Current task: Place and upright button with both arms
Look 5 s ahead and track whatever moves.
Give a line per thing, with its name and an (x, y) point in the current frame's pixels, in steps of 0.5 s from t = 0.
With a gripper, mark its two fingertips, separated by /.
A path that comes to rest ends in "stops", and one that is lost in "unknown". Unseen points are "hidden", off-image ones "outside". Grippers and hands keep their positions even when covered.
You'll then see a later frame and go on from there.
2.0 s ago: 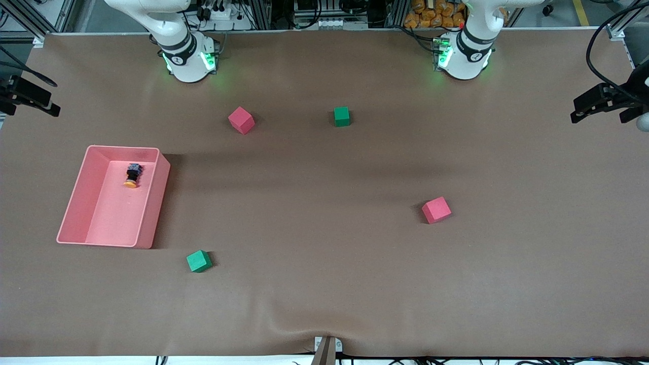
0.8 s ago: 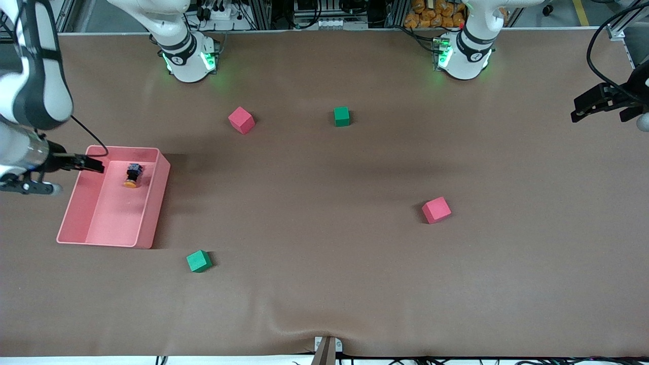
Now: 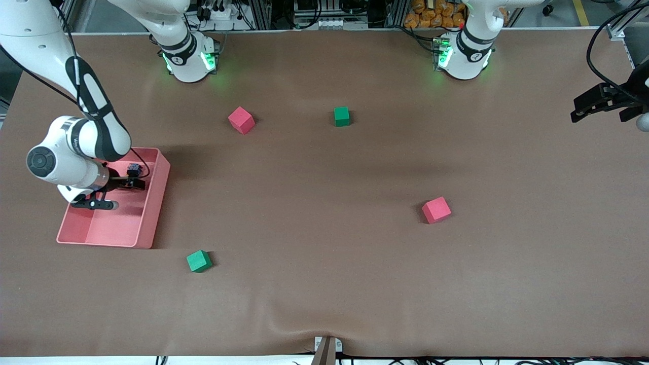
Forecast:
black push button with orange cap: (133, 175) (133, 175) (133, 176) (131, 177) (126, 184) (120, 191) (172, 196) (244, 198) (299, 189) (308, 189) (317, 191)
robot's right gripper: (116, 185)/(141, 186) (121, 177)/(145, 178) (120, 171)/(144, 173) (126, 168)/(140, 170) (120, 172)/(131, 173) (115, 184)/(128, 183) (159, 191)/(172, 188) (238, 194)/(251, 191) (295, 180)/(308, 178) (301, 178)/(314, 176) (314, 189)/(326, 188)

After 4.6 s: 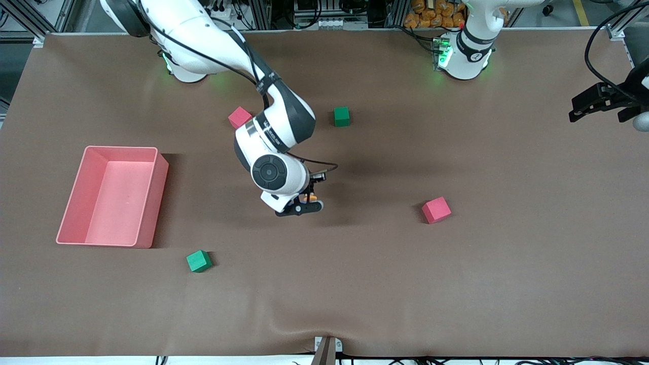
black push button with orange cap: (309, 190) (318, 191) (326, 192) (326, 192) (326, 192) (326, 192) (326, 192) (326, 192) hidden hidden hidden
robot's left gripper: (572, 119)/(618, 118) (569, 121)/(614, 121) (569, 121)/(614, 121) (562, 123)/(606, 123) (553, 126)/(597, 126) (499, 143)/(540, 144) (433, 167)/(469, 168) (379, 178)/(411, 179) (350, 193)/(379, 190) (326, 187)/(354, 185) (316, 192)/(343, 189)
robot's right gripper: (302, 182)/(314, 180) (317, 188)/(328, 187) (320, 185)/(331, 184) (313, 186)/(339, 185) (281, 195)/(312, 195) (178, 204)/(209, 205) (135, 192)/(169, 193) (67, 179)/(102, 179) (63, 141)/(103, 139) (42, 134)/(85, 130) (39, 132)/(82, 131)

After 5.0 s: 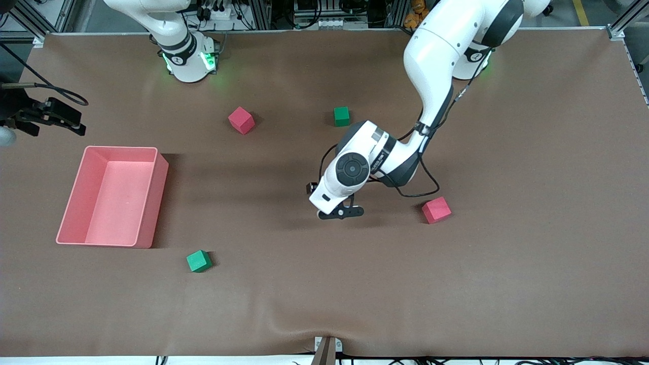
robot's left gripper: (315, 192)/(342, 189) (311, 191)/(338, 188) (312, 190)/(338, 188) (315, 190)/(338, 188) (315, 190)/(337, 188) (317, 189)/(337, 187) (321, 188)/(333, 188) (321, 192)/(333, 191) (330, 197)/(342, 194) (323, 192)/(334, 187) (324, 184)/(335, 177)
robot's right gripper: (39, 132)/(82, 132) (31, 132)/(73, 133) (35, 133)/(77, 134) (16, 132)/(58, 136) (5, 131)/(47, 136) stops

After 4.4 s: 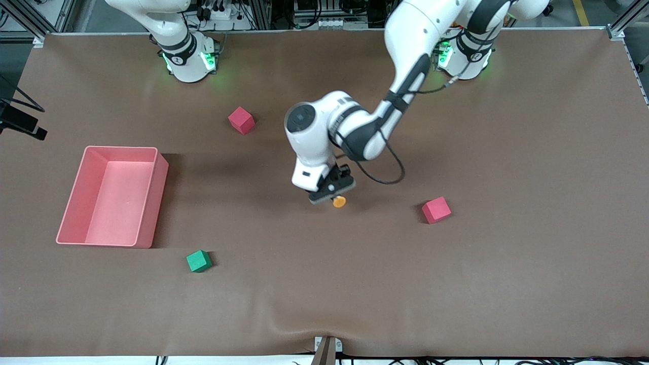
black push button with orange cap: (338, 198) (341, 192) (345, 186) (345, 179) (344, 172) stops
robot's left gripper: (326, 195)/(338, 190) (321, 185)/(331, 178) (337, 187)/(346, 178) (339, 184)/(348, 175) (338, 175)/(347, 167) (339, 174)/(347, 166) (340, 175)/(348, 167) (340, 175)/(348, 168) (337, 176)/(348, 167) (332, 177)/(350, 162) (329, 175)/(348, 159)

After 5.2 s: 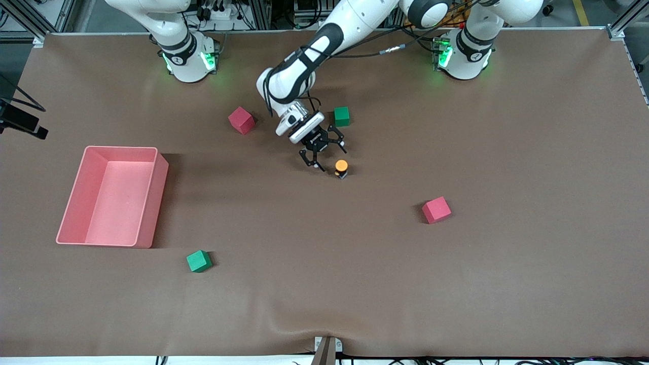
robot's left gripper: (326, 171)/(346, 154) (319, 151)/(340, 134) (343, 158)/(371, 138) (374, 190)/(404, 171) (424, 213)/(458, 195) (456, 200)/(490, 183) (498, 160)/(535, 144) (577, 142)/(622, 132) (589, 104)/(635, 95) (583, 127)/(628, 121) (582, 130)/(626, 123)

